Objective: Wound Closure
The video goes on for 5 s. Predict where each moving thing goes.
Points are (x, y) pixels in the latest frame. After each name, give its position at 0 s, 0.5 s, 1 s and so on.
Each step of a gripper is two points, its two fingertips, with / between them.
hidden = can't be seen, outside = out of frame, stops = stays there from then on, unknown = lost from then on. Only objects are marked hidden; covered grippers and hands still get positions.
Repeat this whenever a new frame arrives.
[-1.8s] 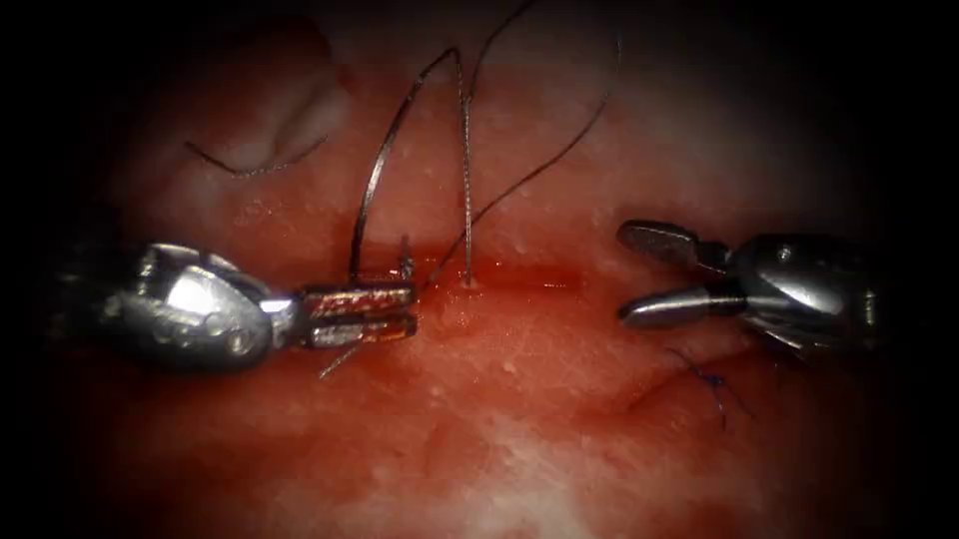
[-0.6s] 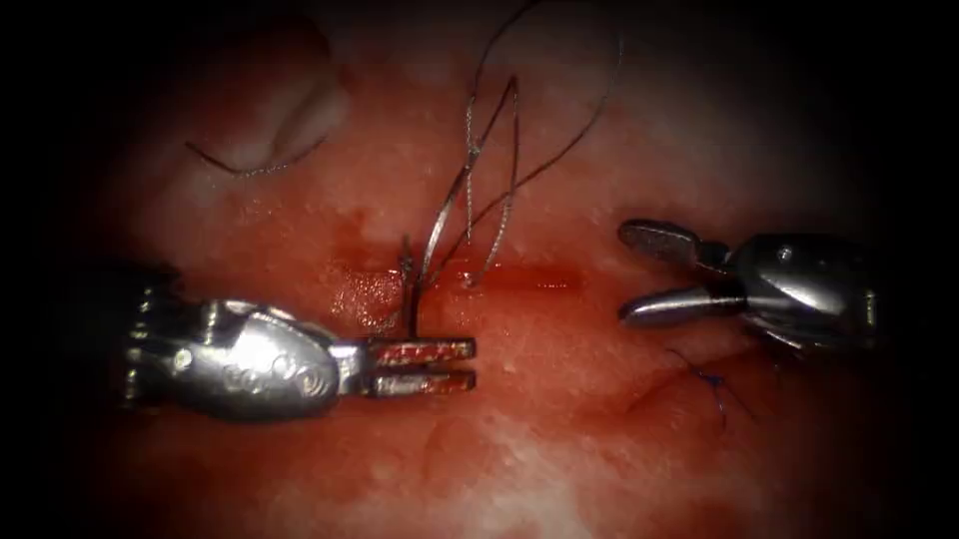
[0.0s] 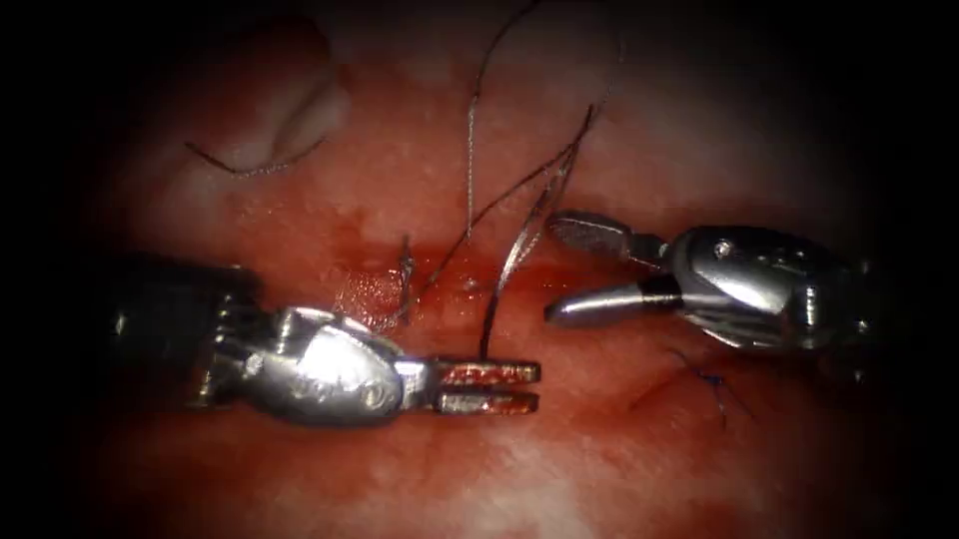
curved suture needle: (518, 258) (533, 266) (536, 264) (535, 264) (545, 277) (556, 270) (557, 235) (529, 232) (532, 234) (519, 219) (506, 205)
long suture thread: (517, 162) (521, 162) (524, 162) (524, 159) (527, 162) (527, 158) (527, 153) (524, 150) (530, 141) (533, 144) (535, 148)
left gripper: (539, 371)/(538, 403) (551, 370)/(548, 400) (535, 362)/(532, 392) (536, 362)/(533, 394) (554, 380)/(553, 409) (533, 351)/(533, 451) (478, 326)/(484, 449) (427, 331)/(439, 385) (475, 284)/(484, 316) (481, 298)/(487, 322) (486, 311)/(490, 327)
right gripper: (548, 223)/(545, 314) (521, 211)/(509, 281) (580, 220)/(577, 289) (581, 231)/(581, 295) (524, 217)/(520, 273) (541, 210)/(541, 243) (559, 169)/(557, 190) (524, 159)/(520, 180) (535, 160)/(529, 184) (521, 144)/(515, 166) (507, 128)/(501, 148)

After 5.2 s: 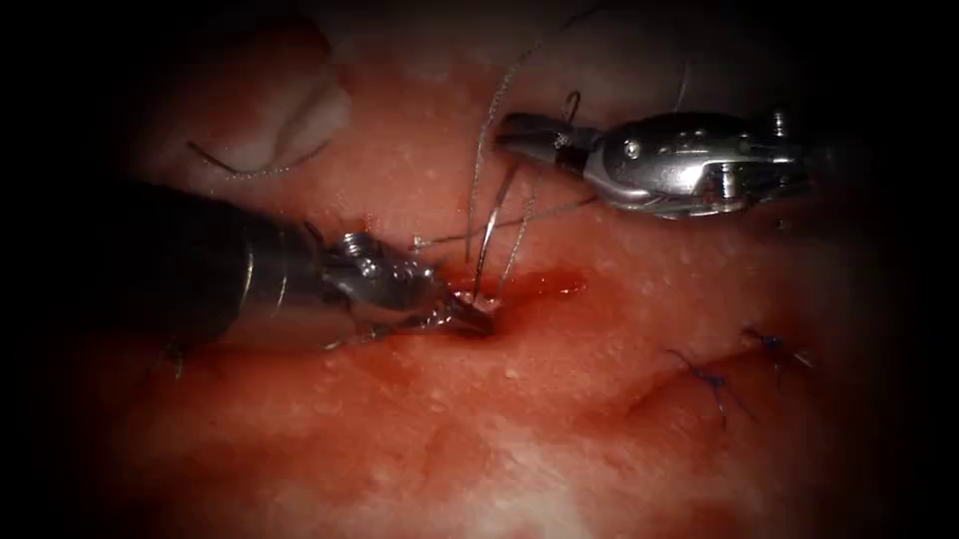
curved suture needle: (501, 199) (491, 204) (494, 204) (492, 213) (489, 225) (487, 222) (486, 215) (487, 209) (486, 206) (484, 204) (492, 204)
long suture thread: (536, 150) (539, 162) (542, 167) (544, 172) (546, 178) (543, 169) (538, 159) (526, 154) (503, 149) stops
left gripper: (489, 316)/(491, 329) (469, 365)/(469, 377) (472, 390)/(472, 402) (462, 404)/(461, 415) (449, 414)/(448, 425) (451, 420)/(449, 431) (459, 420)/(458, 431) (465, 409)/(465, 420) (464, 399)/(463, 410) stops
right gripper: (502, 121)/(496, 141) (485, 144)/(479, 166) (489, 141)/(482, 164) (482, 153)/(475, 176) (472, 169)/(466, 191) (465, 178)/(459, 201) (461, 177)/(455, 202) (460, 171)/(454, 196) (453, 171)/(447, 197) (452, 162)/(447, 189) (463, 163)/(460, 189)

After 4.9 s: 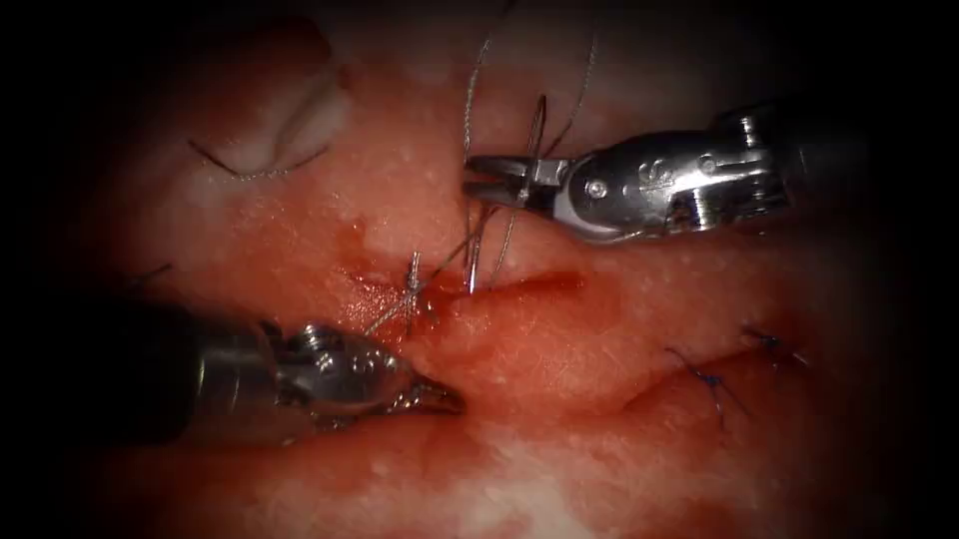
curved suture needle: (494, 204) (484, 205) (479, 208) (481, 211) (480, 218) (478, 230) (478, 244) (479, 260) (482, 284) (521, 277) (518, 271)
long suture thread: (501, 144) (502, 146) (504, 147) (506, 147) (508, 147) (510, 147) (511, 147) (512, 146) (512, 144) (524, 147) (521, 153)
left gripper: (463, 398)/(462, 410) (463, 398)/(462, 410) (463, 398)/(462, 410) (463, 398)/(462, 410) (463, 398)/(462, 410) (463, 398)/(462, 410) (464, 397)/(462, 409) (467, 390)/(466, 405) (477, 353)/(479, 388) (509, 340)/(509, 404) (506, 365)/(499, 418)
right gripper: (466, 163)/(463, 189) (451, 162)/(448, 189) (443, 163)/(440, 190) (444, 166)/(442, 193) (442, 176)/(441, 203) (441, 194)/(441, 220) (441, 216)/(442, 239) (443, 235)/(446, 262) (450, 240)/(458, 298) (515, 225)/(529, 280) (533, 226)/(551, 284)

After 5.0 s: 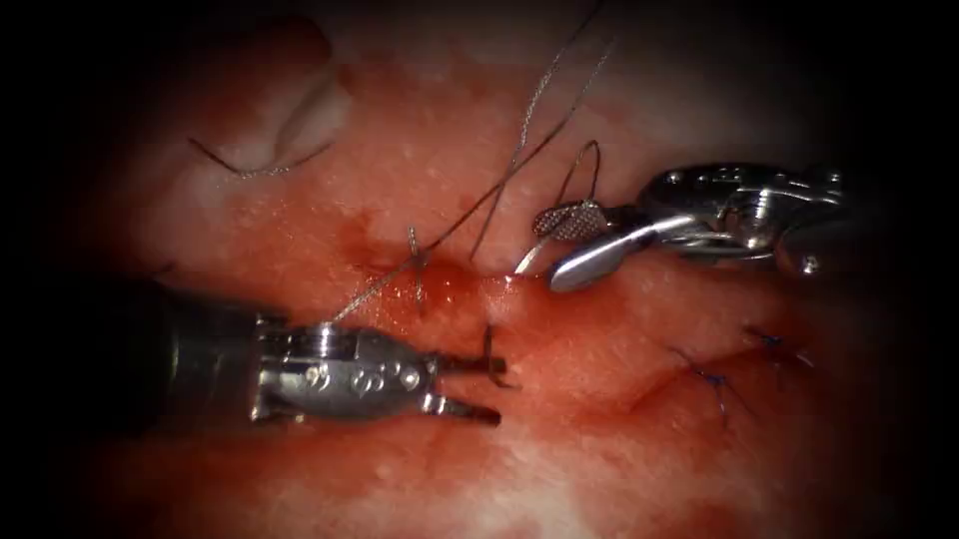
curved suture needle: (518, 271) (509, 267) (501, 262) (497, 256) (496, 256) (491, 277) (486, 298) (475, 374) (460, 372) (396, 265) (359, 105)
long suture thread: (521, 153) (516, 155) (512, 157) (513, 156) (515, 156) (514, 161) (513, 167) (508, 168) (502, 168) (498, 171) (485, 172)
left gripper: (506, 365)/(499, 418) (460, 385)/(450, 438) (429, 391)/(417, 447) (464, 343)/(453, 414) (506, 302)/(499, 401) (523, 347)/(521, 411) (539, 391)/(544, 420) (526, 434)/(529, 464) (507, 425)/(510, 460) (444, 336)/(447, 380) (403, 155)/(409, 204)
right gripper: (533, 226)/(551, 284) (551, 238)/(572, 299) (570, 242)/(592, 306) (591, 220)/(608, 283) (584, 247)/(599, 310) (574, 253)/(588, 315) (563, 259)/(578, 321) (552, 300)/(556, 322) (496, 306)/(497, 318) (476, 298)/(479, 313) (481, 281)/(478, 343)

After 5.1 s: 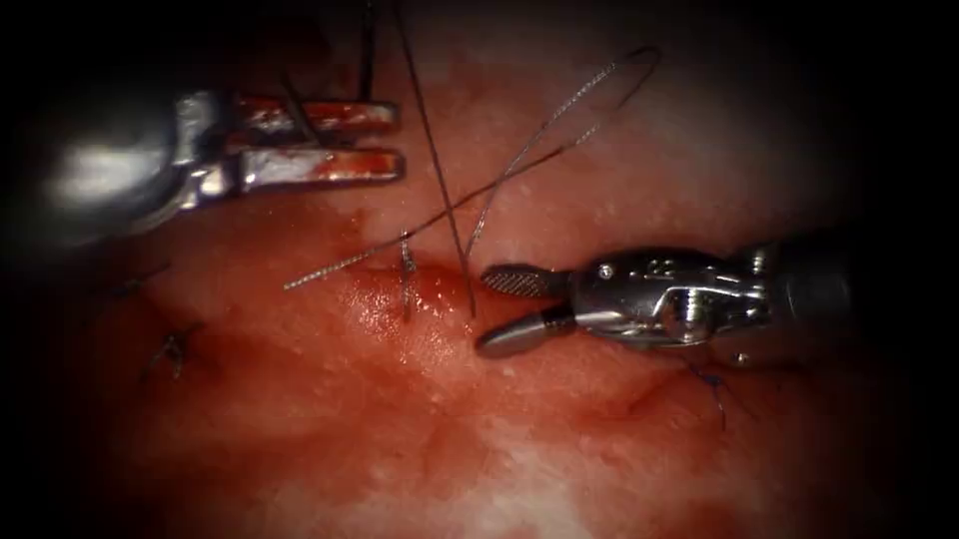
curved suture needle: (354, 72) (346, 93) (354, 156) (292, 136) (259, 117) (232, 99) (249, 108) (261, 120) (264, 126) stops
long suture thread: (482, 172) (479, 177) (482, 187) (468, 221) (468, 213) (472, 195) (468, 198) (414, 255) (432, 217) (450, 180) (460, 163)
left gripper: (397, 115)/(403, 165) (387, 147)/(391, 196) (381, 240)/(384, 283) (312, 215)/(315, 253) (274, 198)/(277, 234) (244, 183)/(247, 219) (262, 190)/(265, 228) (273, 199)/(277, 237) (278, 205)/(282, 242) stops
right gripper: (482, 277)/(478, 350) (435, 311)/(435, 325) (436, 380)/(435, 395) (440, 365)/(435, 453) (462, 322)/(450, 416) (489, 273)/(469, 356) (444, 311)/(441, 325) (388, 478)/(387, 494) (434, 394)/(425, 440) (480, 310)/(463, 386) (476, 305)/(465, 348)

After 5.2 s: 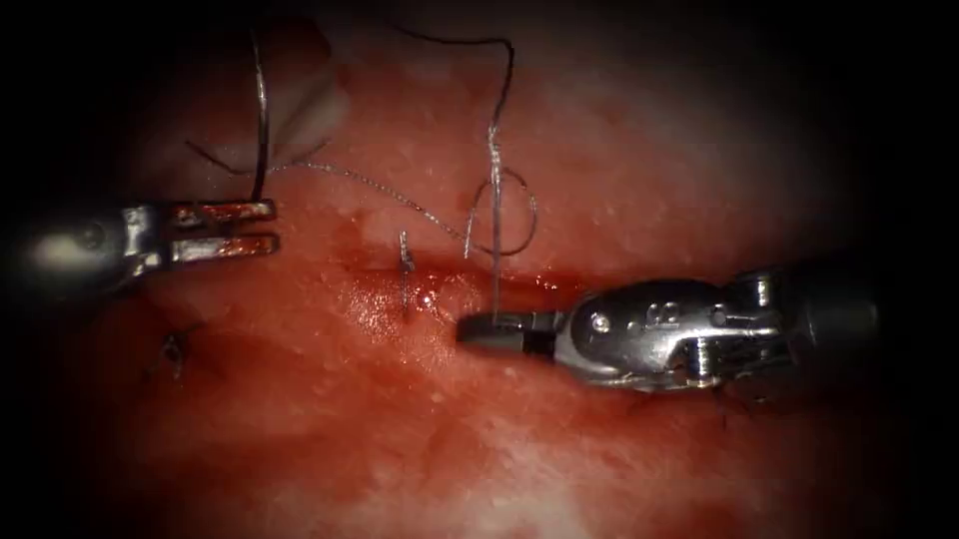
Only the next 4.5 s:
curved suture needle: (261, 132) (257, 129) (250, 128) (254, 130) (226, 128) (190, 125) (166, 125) (173, 133) (229, 152) (235, 153)
long suture thread: (462, 162) (402, 264) (492, 213) (553, 173) (556, 160) (550, 150) (549, 146) (562, 150) (587, 152) (589, 153)
left gripper: (276, 208)/(279, 243) (271, 207)/(274, 241) (265, 204)/(268, 239) (267, 206)/(269, 239) (236, 200)/(238, 232) (196, 191)/(199, 223) (169, 188)/(173, 219) (176, 197)/(180, 228) (237, 221)/(240, 253) (244, 223)/(247, 255)
right gripper: (460, 323)/(457, 337) (426, 503)/(425, 505) (499, 434)/(501, 532) (534, 350)/(530, 453) (517, 337)/(509, 439) (491, 340)/(481, 444) (529, 312)/(522, 415) (619, 241)/(619, 328) (530, 172)/(520, 217) (490, 154)/(491, 190)

